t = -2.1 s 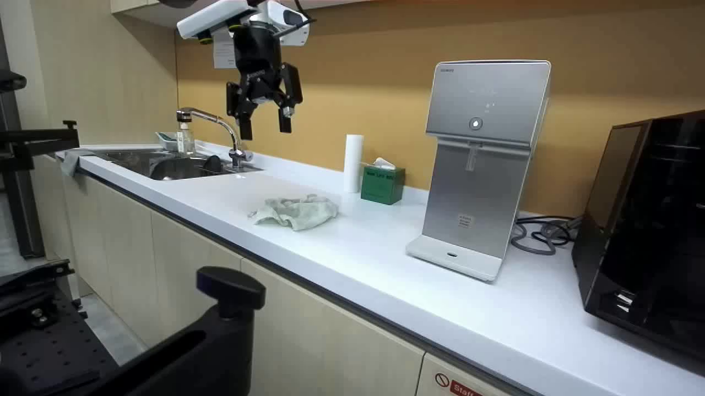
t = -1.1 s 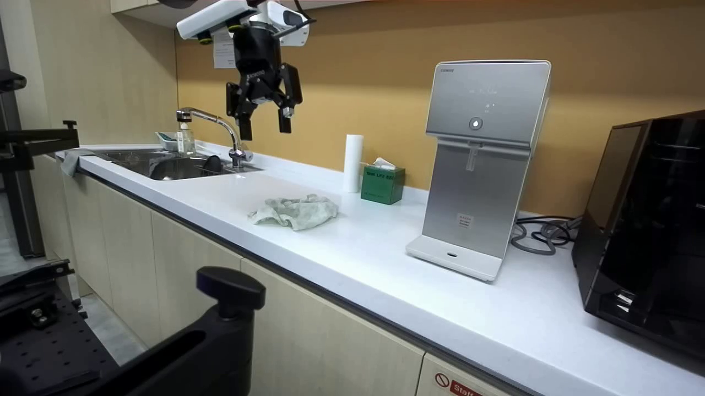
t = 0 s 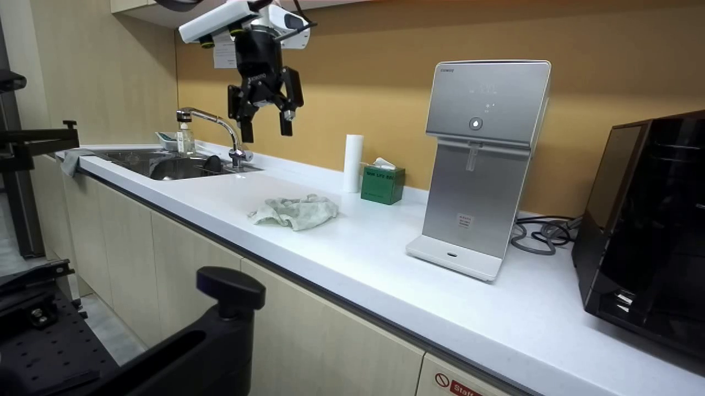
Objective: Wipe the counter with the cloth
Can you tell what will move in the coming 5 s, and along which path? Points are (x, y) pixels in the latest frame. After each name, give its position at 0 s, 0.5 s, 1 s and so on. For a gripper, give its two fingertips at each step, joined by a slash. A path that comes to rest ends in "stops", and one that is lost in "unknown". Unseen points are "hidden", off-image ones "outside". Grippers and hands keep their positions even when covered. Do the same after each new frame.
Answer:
pale green cloth: (294, 212) (294, 212) (294, 212) (294, 212) (294, 212) (294, 212) (290, 213) (282, 215) (259, 214) (221, 212) (223, 206)
gripper: (287, 135)/(250, 142) (290, 160)/(256, 162) (284, 184)/(253, 183) (287, 201)/(258, 199) (287, 211)/(261, 208) (286, 213)/(274, 210) (282, 214)/(281, 214) (279, 222)/(278, 221) (244, 213)/(243, 212) (203, 208)/(202, 208) (211, 204)/(210, 204)

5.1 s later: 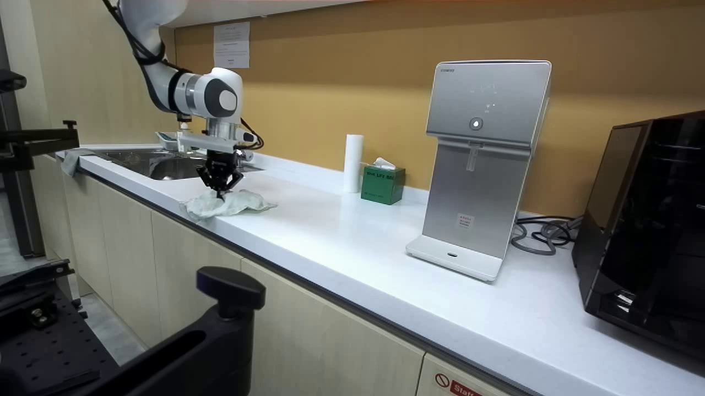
pale green cloth: (226, 205) (244, 202) (251, 201) (263, 201) (281, 200) (297, 201) (312, 204) (325, 212) (312, 216) (285, 211) (255, 203)
gripper: (219, 202)/(217, 202) (245, 200)/(244, 200) (245, 200)/(244, 200) (270, 200)/(269, 199) (293, 199)/(292, 199) (301, 200)/(301, 199) (322, 204)/(322, 204) (342, 214)/(342, 214) (321, 215)/(320, 215) (261, 205)/(260, 204) (238, 201)/(237, 200)

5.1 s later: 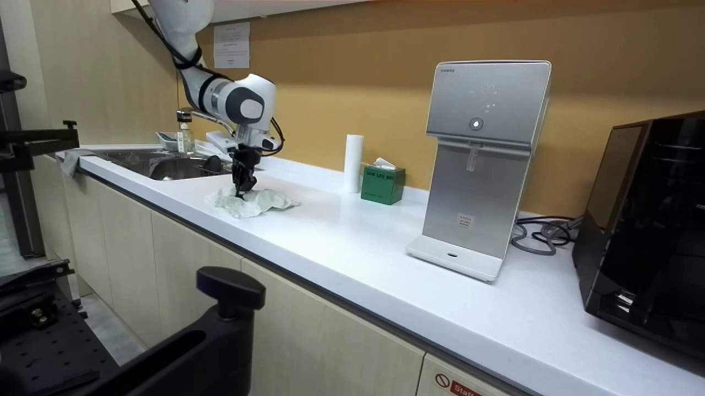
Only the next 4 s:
pale green cloth: (251, 202) (280, 208) (331, 224) (356, 236) (362, 238) (353, 230) (328, 216) (311, 207) (310, 206)
gripper: (239, 201)/(238, 200) (281, 207)/(281, 207) (344, 224)/(343, 224) (383, 245)/(383, 245) (376, 241)/(376, 241) (355, 229)/(355, 229) (315, 212)/(314, 212) (300, 205)/(295, 203) (307, 192)/(294, 191)

